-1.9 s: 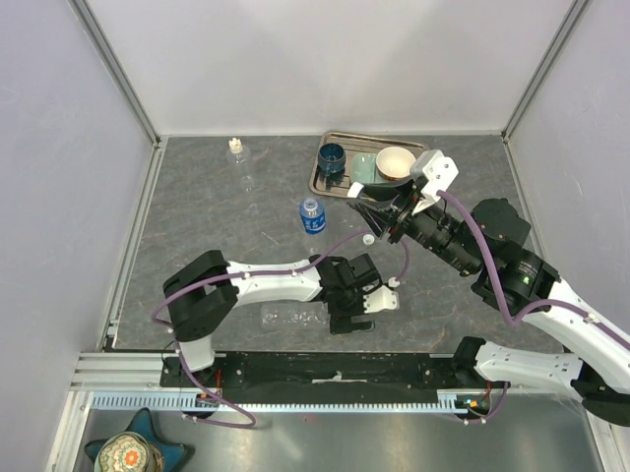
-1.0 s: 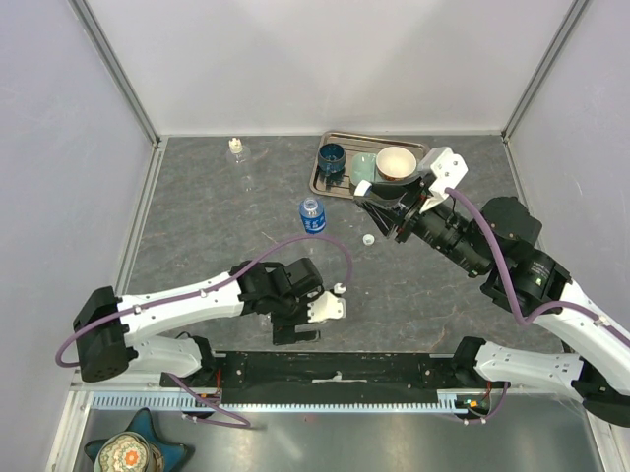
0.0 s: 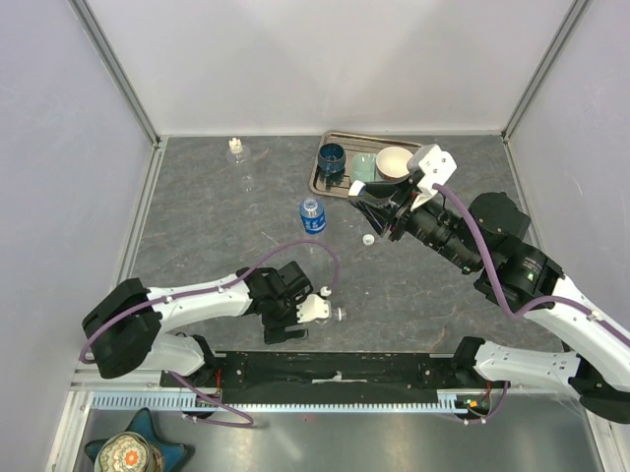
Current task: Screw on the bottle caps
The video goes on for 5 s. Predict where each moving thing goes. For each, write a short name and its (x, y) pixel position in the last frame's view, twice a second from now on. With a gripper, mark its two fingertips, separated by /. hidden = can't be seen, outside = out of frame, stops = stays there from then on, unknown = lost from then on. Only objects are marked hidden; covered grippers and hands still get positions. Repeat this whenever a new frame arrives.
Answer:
clear plastic bottle: (307, 316) (306, 308) (293, 276) (290, 266) (290, 267) (291, 269) (289, 271) (287, 270) (281, 263) (272, 256) (270, 257)
white and blue bottle cap: (356, 188) (355, 194) (351, 224) (342, 252) (340, 262) (342, 263) (339, 265) (334, 264) (327, 255) (312, 245) (308, 248)
robot's left gripper: (279, 310)/(280, 339) (281, 309)/(283, 329) (273, 253)/(278, 279) (260, 260)/(264, 287) (268, 258)/(271, 285) (267, 260)/(270, 288) (268, 264)/(269, 292) (268, 264)/(269, 292) (258, 252)/(263, 280) (250, 249)/(257, 276) (245, 243)/(251, 270)
robot's right gripper: (352, 195)/(362, 184) (352, 197)/(362, 186) (346, 233)/(353, 221) (344, 265)/(347, 252) (343, 270)/(346, 257) (345, 271)/(347, 258) (341, 272)/(342, 259) (339, 275)/(340, 262) (328, 262)/(332, 250) (312, 253)/(317, 243) (310, 255)/(316, 248)

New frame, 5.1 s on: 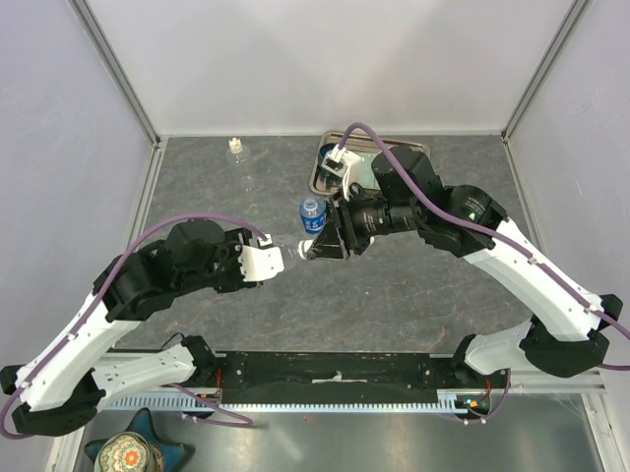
clear plastic bottle: (270, 258) (265, 250) (270, 250) (272, 253) (271, 252) (269, 246) (261, 231) (258, 239) (263, 273) stops
white and blue bottle cap: (307, 249) (300, 240) (301, 233) (305, 238) (302, 233) (293, 224) (276, 200) (258, 202) (255, 234) (254, 240) (254, 240)
robot's left gripper: (245, 242)/(251, 268) (244, 237)/(254, 262) (261, 240)/(271, 265) (262, 245)/(271, 269) (269, 243)/(279, 268) (273, 235)/(285, 260) (267, 227)/(283, 249) (282, 244)/(291, 269) (292, 281)/(289, 311) stops
robot's right gripper: (309, 255)/(315, 249) (298, 244)/(304, 240) (303, 238)/(311, 232) (307, 244)/(315, 238) (300, 244)/(312, 235) (288, 249)/(311, 230) (311, 254)/(336, 225) (306, 244)/(315, 193) (272, 241)/(263, 179) (251, 253)/(232, 206) (250, 253)/(234, 222)

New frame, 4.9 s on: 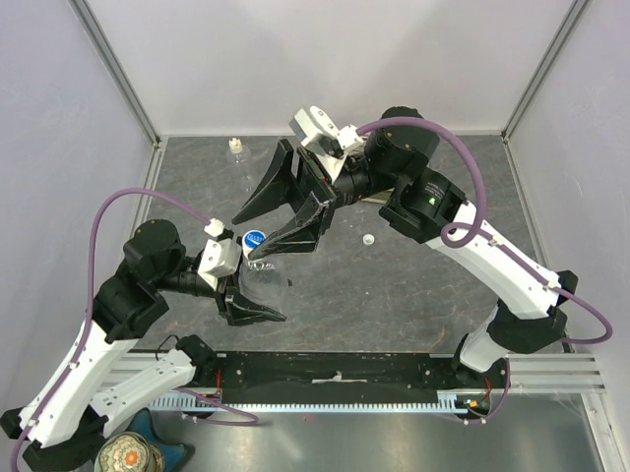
clear plastic bottle: (263, 278) (264, 276) (264, 274) (261, 257) (258, 239) (248, 227) (238, 219) (236, 218) (237, 212) (253, 245) (258, 265)
white and blue bottle cap: (254, 241) (256, 238) (255, 236) (259, 222) (263, 206) (254, 193) hidden hidden (231, 179) (243, 210) (245, 228)
robot's left gripper: (293, 285)/(288, 315) (293, 281)/(289, 311) (293, 280)/(289, 309) (289, 267)/(291, 295) (274, 245)/(285, 270) (264, 236)/(278, 257) (247, 225)/(266, 242) (241, 226)/(260, 242) (253, 217)/(271, 234) (282, 248)/(288, 274) (290, 276)/(287, 305)
robot's right gripper: (250, 252)/(234, 220) (249, 252)/(237, 229) (245, 248)/(236, 232) (247, 235)/(240, 219) (251, 216)/(251, 202) (241, 203)/(245, 189) (230, 188)/(241, 178) (232, 183)/(246, 178) (222, 215)/(253, 188) (263, 201)/(283, 160) (262, 255)/(247, 199)

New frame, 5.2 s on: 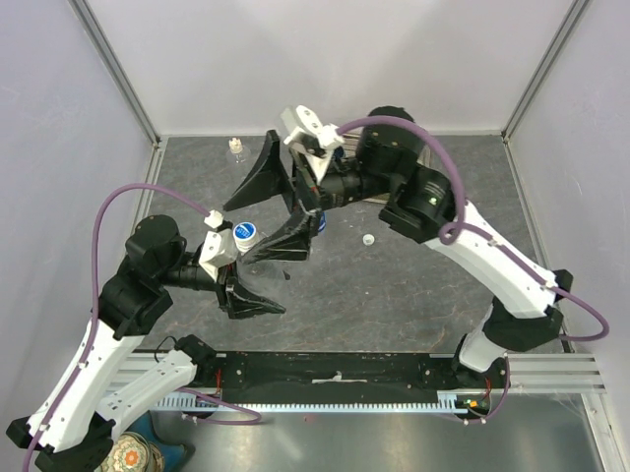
clear plastic bottle: (259, 271) (259, 273) (259, 273) (257, 258) (249, 237) (238, 217) (237, 211) (255, 239) (264, 266) (263, 268) (262, 257)
white and blue bottle cap: (244, 233) (243, 235) (243, 235) (247, 222) (244, 202) (234, 179) (236, 175) (254, 204) (258, 229) (256, 231) (256, 220)
robot's left gripper: (290, 278)/(287, 306) (290, 279)/(286, 308) (289, 279)/(286, 308) (288, 273)/(287, 301) (270, 234)/(283, 254) (244, 223)/(263, 238) (245, 212)/(265, 228) (284, 249)/(290, 274) (291, 274)/(288, 302) (291, 276)/(287, 304) (290, 271)/(288, 298)
robot's right gripper: (242, 256)/(226, 207) (235, 255)/(219, 220) (232, 252)/(221, 228) (233, 246)/(226, 231) (238, 194)/(244, 181) (235, 170)/(250, 165) (210, 181)/(249, 159) (261, 196)/(272, 150) (260, 245)/(247, 210) (247, 243)/(236, 217) (245, 235)/(239, 220)

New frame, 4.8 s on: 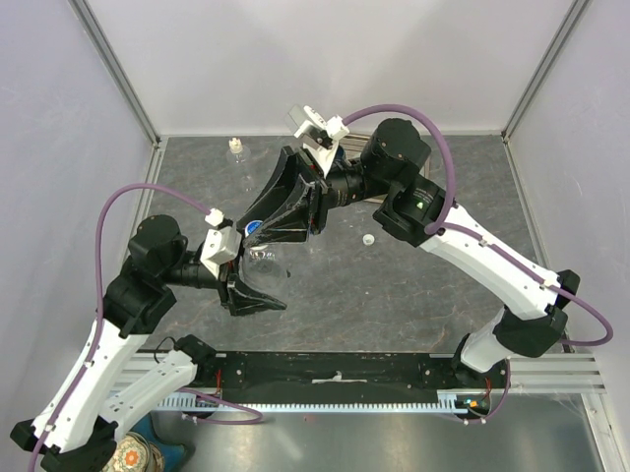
clear plastic bottle: (264, 267) (258, 234) (243, 220) (239, 214) (242, 216) (246, 217) (250, 219) (239, 210) (238, 209) (261, 257) (261, 273)
white and blue bottle cap: (255, 230) (258, 198) hidden (238, 184) (242, 184) (248, 185) (254, 186) hidden (239, 176) (259, 220) (257, 236)
robot's left gripper: (291, 275)/(287, 303) (280, 244)/(288, 267) (249, 226)/(267, 241) (241, 220)/(261, 234) (286, 256)/(290, 280) (291, 278)/(287, 305) (287, 262)/(289, 287) (245, 218)/(264, 233) (245, 220)/(264, 235) (289, 268)/(289, 293) (290, 288)/(283, 314)
robot's right gripper: (245, 238)/(238, 223) (246, 205)/(248, 192) (230, 180)/(242, 172) (222, 182)/(258, 171) (261, 202)/(276, 162) (244, 254)/(240, 224) (241, 224)/(242, 211) (236, 171)/(248, 165) (229, 181)/(269, 164) (262, 210)/(270, 165) (251, 251)/(242, 214)

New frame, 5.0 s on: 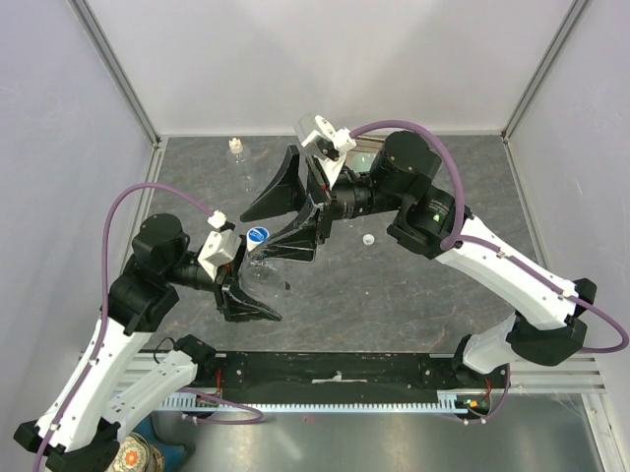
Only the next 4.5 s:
clear plastic bottle: (261, 274) (260, 257) (258, 240) (244, 211) (240, 211) (263, 259) (264, 269) (262, 264) (250, 229) (245, 225)
white and blue bottle cap: (257, 237) (257, 221) (257, 204) (253, 176) (243, 177) (264, 224) (264, 233) (262, 228) (253, 196) (247, 195)
robot's left gripper: (290, 287)/(283, 314) (289, 285)/(283, 312) (286, 258)/(289, 284) (245, 218)/(264, 233) (246, 219)/(265, 234) (288, 268)/(289, 293) (290, 278)/(287, 304) (289, 275)/(288, 301) (266, 239)/(280, 258) (256, 224)/(278, 250)
robot's right gripper: (251, 251)/(242, 216) (249, 245)/(245, 228) (248, 221)/(248, 207) (244, 179)/(255, 171) (237, 179)/(273, 155) (266, 240)/(268, 195) (254, 253)/(250, 227) (252, 242)/(250, 228) (236, 205)/(243, 193) (234, 204)/(242, 192)

